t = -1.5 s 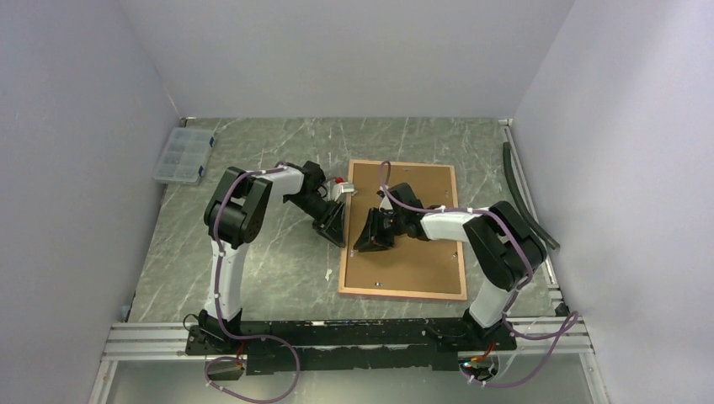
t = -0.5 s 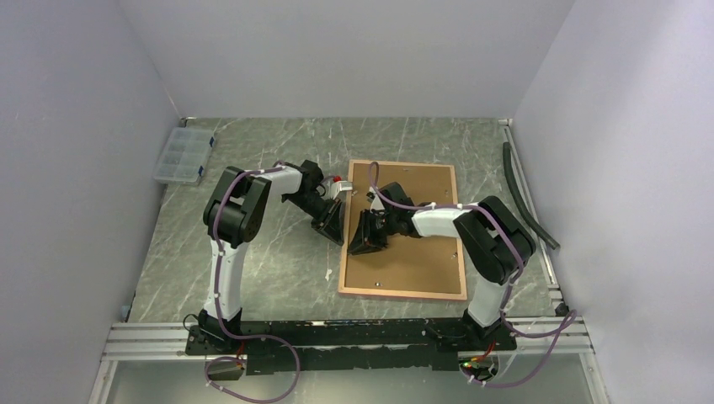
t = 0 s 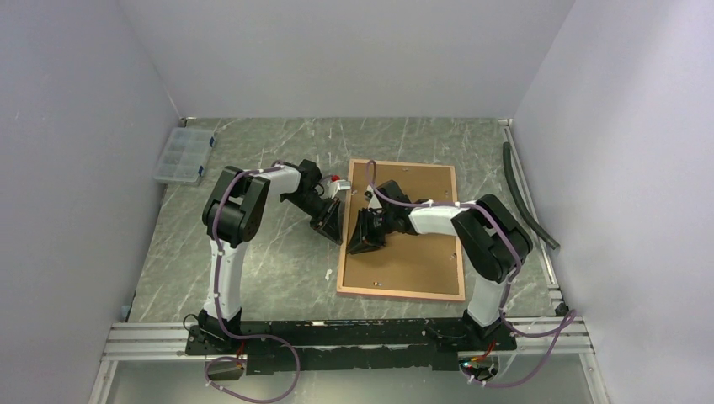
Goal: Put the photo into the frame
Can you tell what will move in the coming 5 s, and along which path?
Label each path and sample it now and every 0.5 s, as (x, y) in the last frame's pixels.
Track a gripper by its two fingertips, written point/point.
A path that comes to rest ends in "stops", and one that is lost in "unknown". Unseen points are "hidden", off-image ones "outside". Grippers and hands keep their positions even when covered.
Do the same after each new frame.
wooden picture frame: (400, 229) (402, 228) (404, 228) (405, 228) (405, 228) (405, 228) (405, 228) (390, 217) (377, 217) stops
robot's left gripper: (342, 243)/(343, 243) (345, 243)/(345, 243) (346, 241)/(346, 241) (347, 241)/(347, 241) (346, 241)/(346, 241) (334, 233)/(336, 234) (332, 236)/(334, 240) (337, 249)/(338, 252) (314, 202)/(319, 214) (300, 152)/(314, 159) (304, 171)/(313, 172)
robot's right gripper: (346, 251)/(350, 252) (347, 250)/(354, 252) (353, 254)/(360, 257) (348, 252)/(354, 255) (345, 251)/(351, 253) (404, 177)/(421, 190) (449, 179)/(467, 200) (387, 140)/(406, 155) (403, 137)/(425, 153) (425, 220)/(448, 241) (420, 239)/(441, 261)

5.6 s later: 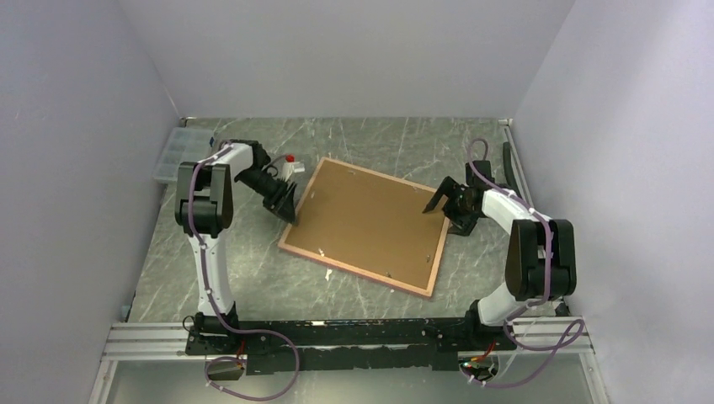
robot's left gripper: (292, 221)/(297, 223) (286, 214)/(293, 215) (298, 211)/(302, 212) (300, 211)/(302, 212) (301, 218)/(302, 218) (301, 221)/(308, 221) (303, 230)/(309, 231) (302, 229)/(310, 232) (275, 216)/(276, 232) (300, 232)/(287, 252) (307, 229)/(297, 243)
robot's right gripper: (424, 211)/(447, 230) (416, 182)/(441, 197) (351, 179)/(367, 183) (318, 189)/(329, 193) (312, 184)/(316, 185) (315, 191)/(319, 192) (315, 193)/(320, 195) (312, 211)/(321, 217) stops

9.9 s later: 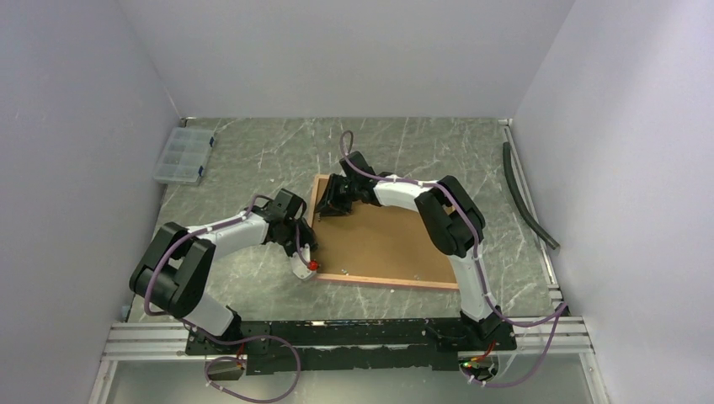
robot's left gripper: (310, 235)/(304, 240) (309, 236)/(303, 240) (309, 237)/(303, 242) (308, 239)/(303, 244) (308, 239)/(303, 244) (308, 240)/(303, 244) (308, 240)/(303, 244) (308, 240)/(303, 244) (308, 240)/(303, 244) (308, 241)/(285, 259) (306, 185)/(295, 211)
robot's right gripper: (315, 212)/(320, 214) (314, 213)/(319, 215) (312, 214)/(317, 216) (316, 217)/(321, 219) (315, 218)/(320, 221) (312, 222)/(317, 225) (310, 222)/(315, 225) (308, 221)/(313, 223) (306, 220)/(311, 222) (318, 200)/(328, 205) (411, 164)/(433, 182)

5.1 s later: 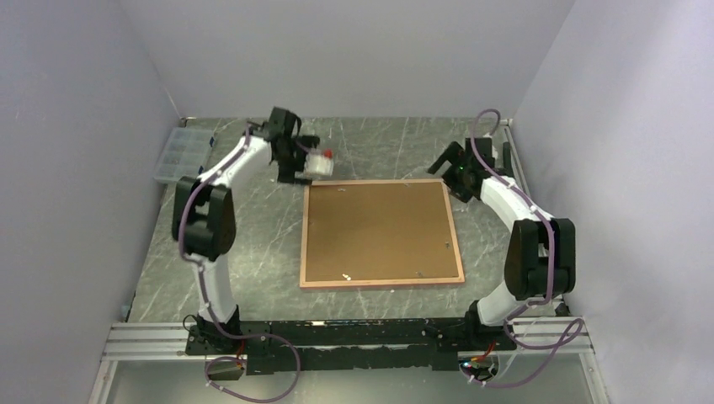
wooden picture frame: (378, 232) (378, 232) (378, 232) (376, 230) (371, 225) (367, 219) (363, 214) (364, 214) stops
robot's left gripper: (302, 153)/(298, 180) (301, 153)/(308, 172) (309, 154)/(319, 169) (315, 163)/(322, 176) (300, 179)/(305, 189) (291, 200)/(295, 207) (292, 233)/(293, 237) (272, 183)/(282, 193) (280, 192)/(287, 195) (295, 225)/(297, 225) (303, 230)/(303, 230)
robot's right gripper: (428, 171)/(450, 190) (439, 214)/(459, 237) (424, 271)/(447, 296) (417, 264)/(438, 289) (416, 232)/(436, 255) (413, 209)/(434, 231) (410, 160)/(428, 180) (396, 148)/(419, 163) (378, 173)/(401, 189) (326, 211)/(335, 214) (312, 212)/(320, 216)

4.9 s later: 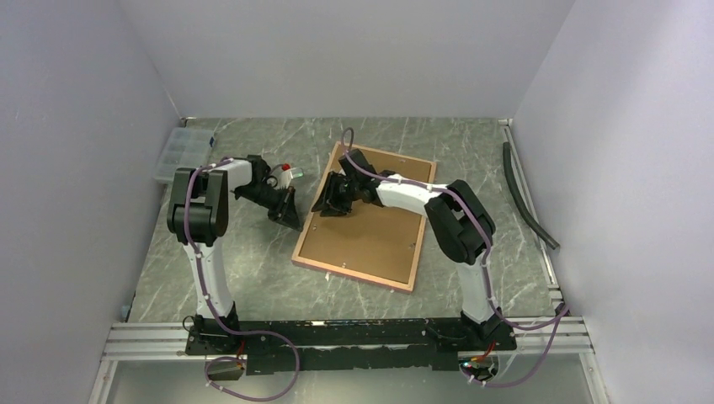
robot's left gripper: (303, 229)/(303, 229) (304, 230)/(304, 230) (305, 230)/(305, 230) (306, 231)/(306, 231) (307, 232)/(307, 232) (307, 230)/(307, 230) (304, 227)/(304, 227) (306, 215)/(306, 215) (312, 219)/(312, 219) stops
robot's right gripper: (313, 211)/(320, 214) (312, 218)/(319, 222) (313, 221)/(320, 224) (313, 227)/(320, 229) (314, 227)/(320, 229) (323, 212)/(331, 213) (325, 188)/(328, 188) (331, 190)/(331, 190) (331, 190)/(331, 190) (341, 197)/(343, 197) (342, 202)/(342, 202)

